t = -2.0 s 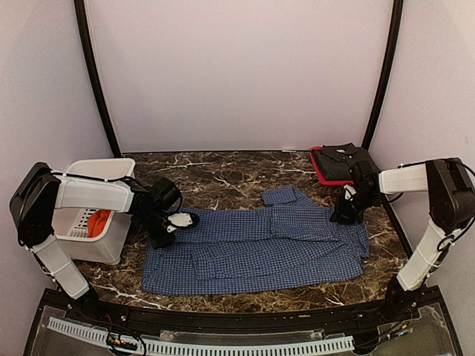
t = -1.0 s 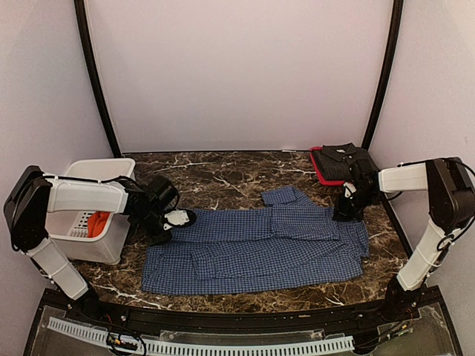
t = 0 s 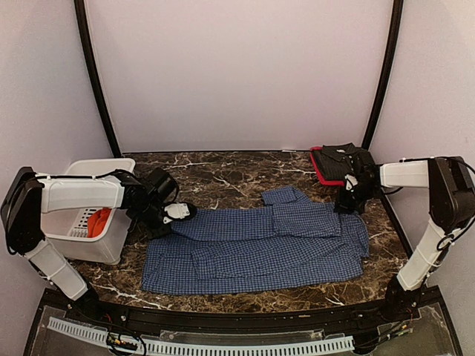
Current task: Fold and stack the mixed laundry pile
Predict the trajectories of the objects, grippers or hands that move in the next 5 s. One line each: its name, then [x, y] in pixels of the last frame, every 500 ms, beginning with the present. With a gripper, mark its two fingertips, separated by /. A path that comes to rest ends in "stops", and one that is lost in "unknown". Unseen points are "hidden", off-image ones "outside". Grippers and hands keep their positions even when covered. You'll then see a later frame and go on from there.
robot's left gripper: [166, 231]/[166, 231] [171, 240]/[171, 240] [169, 245]/[169, 245] [169, 245]/[169, 245] [169, 245]/[169, 245] [170, 244]/[170, 244] [170, 244]/[171, 244] [172, 239]/[172, 239] [171, 242]/[172, 245] [167, 175]/[185, 202] [165, 156]/[190, 177]
robot's right gripper: [335, 210]/[335, 210] [338, 208]/[338, 209] [340, 206]/[340, 206] [334, 196]/[344, 200] [310, 228]/[318, 227] [294, 232]/[302, 226] [299, 233]/[299, 233] [303, 223]/[303, 222] [303, 241]/[303, 241] [298, 186]/[313, 181] [288, 181]/[300, 179]

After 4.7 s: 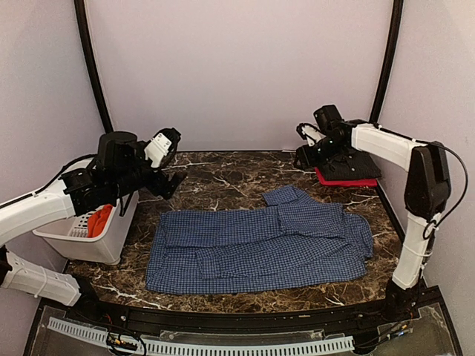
robot's left gripper: [161, 152]/[186, 175] [166, 155]/[191, 175] [168, 152]/[193, 172] [172, 151]/[196, 169] [234, 166]/[252, 196] [276, 160]/[291, 187] [285, 168]/[285, 169] [314, 186]/[314, 186] [335, 245]/[335, 245] [286, 224]/[286, 224] [239, 222]/[239, 222]
robot's right gripper: [294, 166]/[307, 163] [285, 186]/[296, 185] [287, 194]/[288, 194] [290, 153]/[290, 153] [298, 161]/[298, 161] [298, 165]/[298, 165] [298, 168]/[298, 168] [330, 138]/[342, 142] [331, 145]/[343, 148] [326, 151]/[338, 154] [322, 165]/[333, 168]

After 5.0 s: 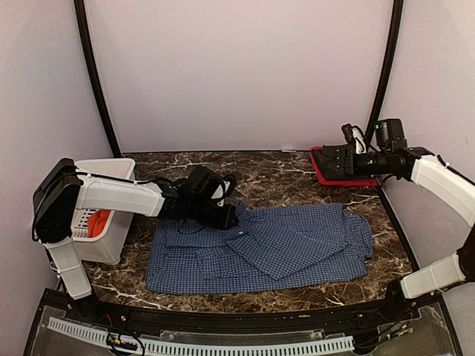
blue checked shirt: [259, 248] [259, 248] [259, 248] [256, 248] [244, 245] [226, 241] [217, 240] [231, 241] [247, 240] [255, 238] [252, 233]
robot's left gripper: [237, 223]/[237, 223] [211, 225]/[224, 226] [219, 190]/[237, 197] [216, 231]/[228, 238] [187, 234]/[200, 237] [183, 242]/[198, 246] [197, 236]/[209, 245] [210, 261]/[219, 271] [256, 252]/[265, 260] [237, 227]/[248, 232] [216, 218]/[227, 219]
robot's right gripper: [322, 166]/[333, 169] [321, 177]/[330, 179] [310, 221]/[320, 224] [302, 242]/[312, 243] [269, 215]/[277, 214] [244, 194]/[251, 192] [259, 178]/[267, 177] [264, 205]/[269, 204] [266, 183]/[271, 182] [275, 172]/[282, 171] [272, 217]/[278, 216]

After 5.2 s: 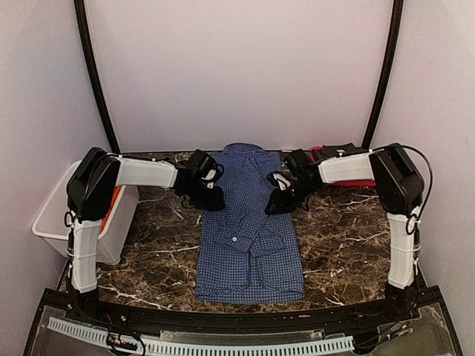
blue checked shirt: [248, 229] [241, 223] [238, 220] [238, 220] [239, 223] [241, 216] [242, 205] [243, 194] [243, 190] stops
robot's left gripper: [213, 207]/[223, 207] [206, 196]/[218, 196] [173, 232]/[187, 230] [183, 259]/[195, 256] [195, 267]/[198, 266] [199, 273]/[199, 273] [205, 219]/[205, 219] [208, 199]/[209, 199] [201, 192]/[210, 186] [191, 193]/[202, 184] [209, 208]/[221, 200]
robot's right gripper: [266, 213]/[272, 213] [261, 201]/[269, 202] [284, 238]/[292, 240] [281, 257]/[288, 260] [276, 268]/[277, 268] [283, 270]/[283, 270] [280, 221]/[280, 221] [273, 201]/[274, 201] [275, 187]/[281, 192] [280, 201]/[286, 205] [265, 217]/[272, 222]

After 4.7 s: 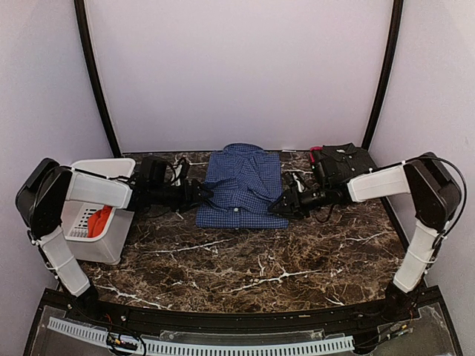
blue checked shirt: [243, 189] [243, 189] [243, 189] [243, 189] [243, 189] [243, 189] [244, 189] [246, 192] [248, 194] [252, 216] [249, 222]
robot's left gripper: [201, 203]/[212, 195] [210, 210]/[222, 201] [218, 195]/[226, 189] [215, 173]/[224, 165] [201, 166]/[212, 160] [210, 186]/[220, 182] [223, 185]/[233, 180] [218, 182]/[229, 177] [218, 211]/[228, 208] [216, 247]/[228, 246] [193, 212]/[206, 209]
robot's right gripper: [270, 210]/[276, 214] [264, 214]/[271, 219] [261, 199]/[267, 202] [269, 167]/[275, 172] [266, 167]/[270, 169] [241, 184]/[242, 184] [247, 183]/[251, 185] [257, 169]/[262, 172] [257, 211]/[262, 214] [279, 239]/[284, 241] [281, 197]/[287, 198]

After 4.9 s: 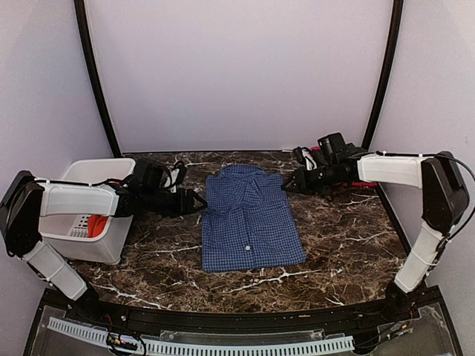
robot's left gripper: [195, 209]/[207, 206] [196, 221]/[208, 218] [199, 219]/[210, 217] [200, 218]/[210, 216] [201, 217]/[211, 215] [206, 212]/[209, 211] [208, 207]/[208, 207] [207, 213]/[207, 213] [199, 198]/[213, 196] [236, 254]/[247, 253] [210, 237]/[225, 239]
robot's right gripper: [281, 189]/[287, 191] [280, 204]/[285, 205] [280, 207]/[284, 208] [279, 204]/[286, 205] [282, 206]/[283, 206] [284, 202]/[284, 202] [290, 200]/[290, 200] [291, 199]/[291, 199] [286, 185]/[300, 188] [263, 242]/[271, 250] [277, 244]/[283, 250]

